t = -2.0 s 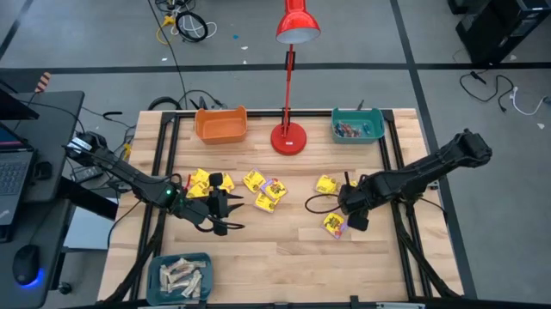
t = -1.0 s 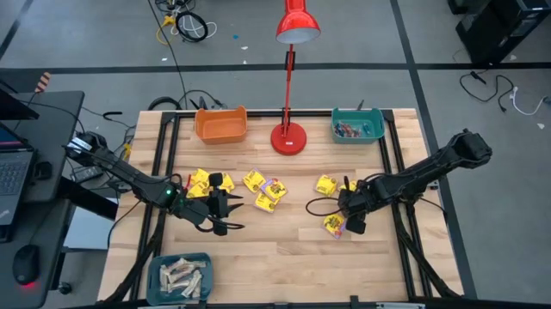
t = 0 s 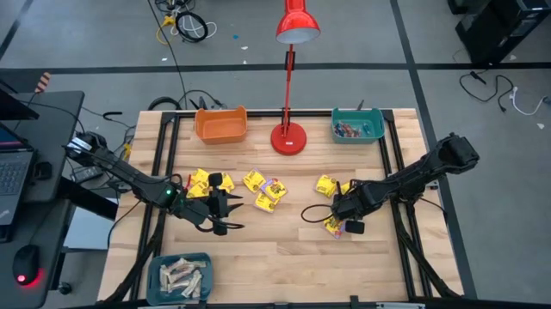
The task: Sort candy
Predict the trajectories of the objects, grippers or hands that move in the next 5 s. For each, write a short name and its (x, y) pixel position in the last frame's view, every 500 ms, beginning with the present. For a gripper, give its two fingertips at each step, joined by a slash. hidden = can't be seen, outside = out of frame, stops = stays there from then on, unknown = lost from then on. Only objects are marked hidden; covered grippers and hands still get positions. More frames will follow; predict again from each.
robot's right gripper: (351, 212)/(351, 206) (348, 210)/(348, 209) (331, 175)/(331, 174) (335, 132)/(336, 131) (337, 118)/(338, 118) (338, 124)/(340, 124) (336, 123)/(338, 123) (335, 124)/(338, 123) (334, 124)/(338, 123) (334, 124)/(339, 123) (337, 116)/(342, 115)

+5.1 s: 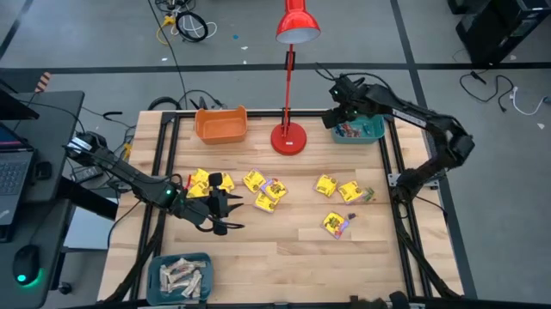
robot's right gripper: (337, 118)/(342, 116) (332, 156)/(335, 152) (336, 198)/(336, 192) (355, 214)/(354, 208) (354, 219)/(354, 213) (354, 219)/(354, 213) (352, 220)/(352, 212) (352, 219)/(353, 212) (353, 219)/(353, 213) (355, 219)/(355, 218) (355, 211)/(355, 209)

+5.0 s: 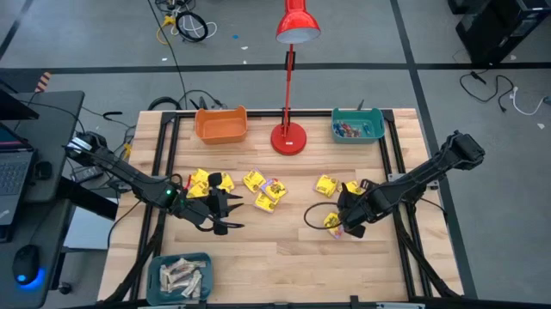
robot's right gripper: (355, 211)/(355, 209) (334, 181)/(334, 180) (332, 129)/(333, 128) (355, 107)/(355, 107) (362, 119)/(362, 119) (360, 125)/(360, 125) (359, 125)/(360, 125) (357, 124)/(361, 124) (357, 122)/(362, 122) (346, 120)/(352, 119) (321, 143)/(325, 138)

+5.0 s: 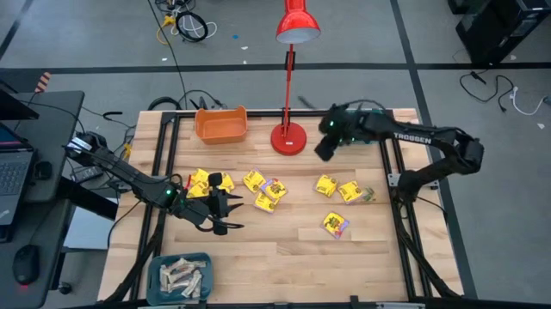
robot's right gripper: (321, 143)/(325, 138) (345, 181)/(349, 177) (361, 194)/(367, 191) (363, 205)/(371, 202) (364, 206)/(374, 203) (361, 202)/(371, 199) (367, 194)/(370, 193) (369, 195)/(369, 195) (363, 200)/(363, 200) (362, 202)/(362, 202) (369, 198)/(371, 196)

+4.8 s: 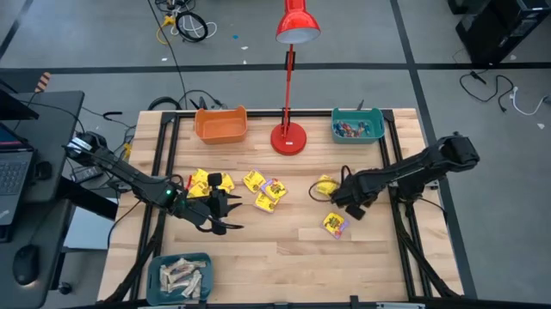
robot's right gripper: (367, 199)/(369, 196) (368, 198)/(369, 198) (359, 198)/(359, 198) (353, 204)/(354, 200) (359, 207)/(359, 199) (360, 206)/(360, 204) (360, 203)/(360, 203) (355, 203)/(355, 203) (360, 209)/(365, 206) (356, 210)/(365, 207) (354, 210)/(360, 209)

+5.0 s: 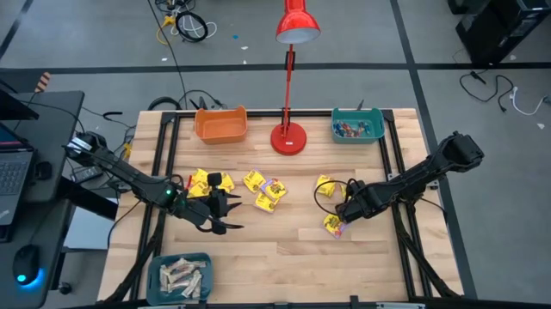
robot's right gripper: (354, 210)/(360, 209) (356, 210)/(358, 209) (353, 207)/(355, 206) (343, 171)/(345, 170) (339, 127)/(342, 127) (354, 113)/(356, 113) (359, 126)/(362, 126) (360, 127)/(362, 127) (359, 127)/(363, 127) (357, 127)/(364, 126) (349, 146)/(355, 142)

